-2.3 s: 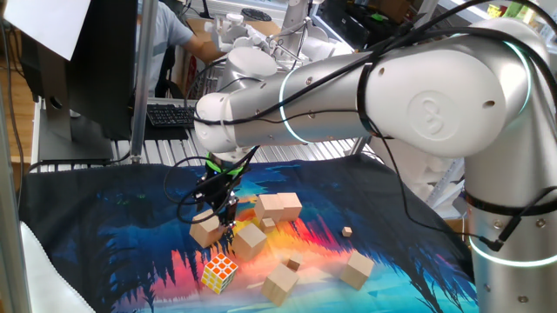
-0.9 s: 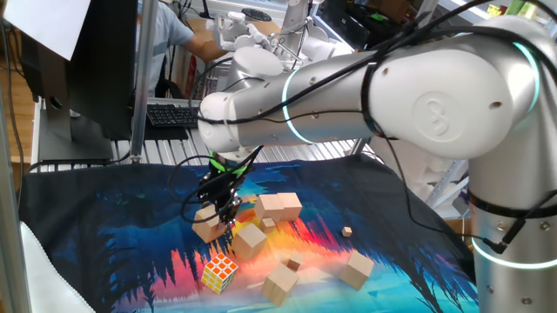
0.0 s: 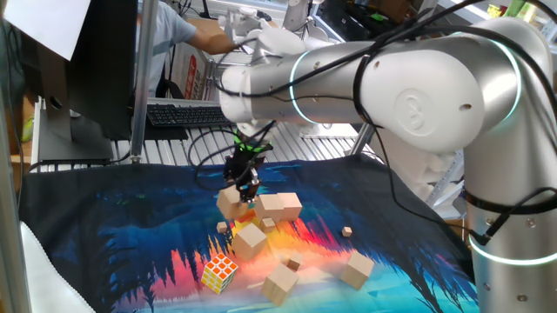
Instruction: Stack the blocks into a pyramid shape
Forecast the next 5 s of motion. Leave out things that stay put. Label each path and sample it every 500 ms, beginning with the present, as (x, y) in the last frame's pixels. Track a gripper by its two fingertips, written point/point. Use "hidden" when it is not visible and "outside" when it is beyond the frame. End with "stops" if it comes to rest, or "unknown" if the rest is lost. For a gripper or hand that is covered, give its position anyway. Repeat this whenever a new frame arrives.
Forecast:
large wooden cube: (231, 203) (235, 204) (237, 205) (234, 206) (234, 206) (235, 206) (237, 206) (241, 206) (245, 206) stops
gripper: (229, 191)/(239, 205) (235, 193)/(244, 208) (235, 194)/(243, 208) (232, 195)/(241, 209) (232, 196)/(241, 209) (232, 196)/(241, 210) (235, 192)/(243, 205) (243, 190)/(250, 203) (244, 195)/(251, 208) stops

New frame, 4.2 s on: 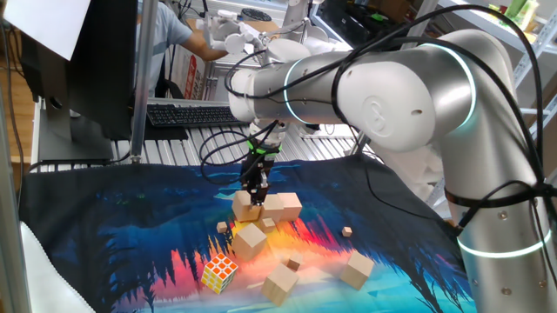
gripper: (244, 195)/(251, 209) (245, 196)/(252, 209) (247, 197)/(254, 210) (249, 199)/(256, 213) (249, 199)/(256, 213) (249, 199)/(255, 213) (248, 199)/(255, 213) (246, 195)/(255, 214) (243, 194)/(256, 213) (242, 194)/(255, 213) (241, 200)/(257, 220)

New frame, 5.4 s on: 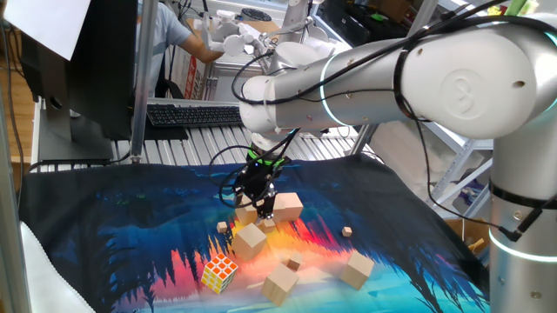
gripper: (238, 206)/(258, 223) (236, 207)/(258, 222) (238, 211)/(257, 221) (236, 217)/(262, 228) (236, 221)/(265, 239) (240, 225)/(263, 240) (240, 225)/(264, 240) (239, 224)/(263, 240) (240, 225)/(263, 240) (241, 230)/(264, 245) (245, 235)/(267, 253)

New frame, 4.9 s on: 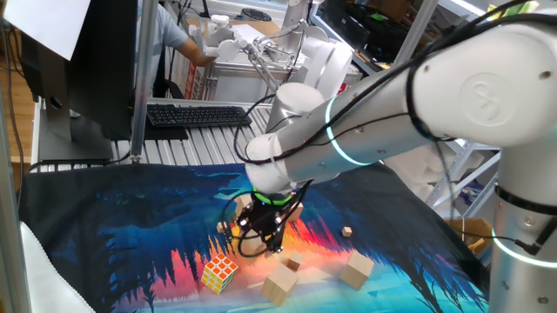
large wooden cube: (249, 243) (250, 245) (249, 244) (248, 239) (252, 223) (259, 210) (261, 194) (266, 192) (270, 190) (264, 193) (263, 193)
gripper: (244, 237)/(266, 254) (243, 235)/(265, 252) (243, 232)/(265, 248) (245, 233)/(261, 244) (248, 219)/(261, 232) (256, 202)/(270, 215) (260, 188)/(273, 200) (268, 185)/(277, 198) (270, 183)/(279, 195) (266, 185)/(275, 197) (264, 185)/(272, 197)

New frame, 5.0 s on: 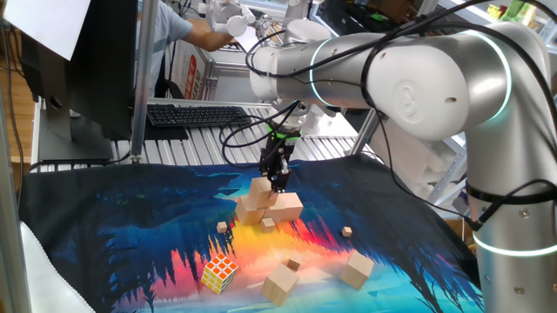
gripper: (264, 184)/(272, 197) (264, 185)/(271, 197) (264, 185)/(272, 197) (264, 185)/(272, 197) (264, 185)/(271, 197) (264, 185)/(271, 198) (264, 183)/(273, 198) (265, 176)/(280, 196) (271, 178)/(286, 194) (277, 176)/(295, 193) (282, 182)/(299, 192)

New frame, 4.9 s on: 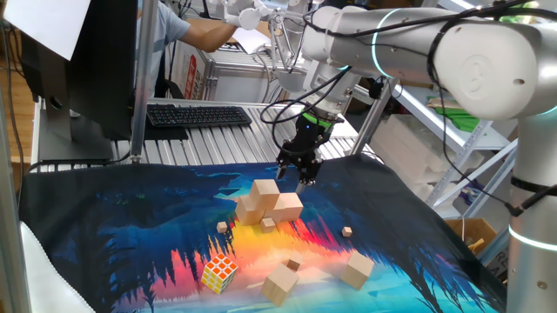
gripper: (279, 178)/(297, 193) (284, 184)/(302, 194) (285, 186)/(305, 194) (285, 186)/(305, 195) (285, 185)/(305, 195) (285, 185)/(305, 195) (285, 185)/(305, 195) (291, 175)/(318, 187) (311, 183)/(338, 196) (325, 195)/(352, 207) (341, 207)/(368, 220)

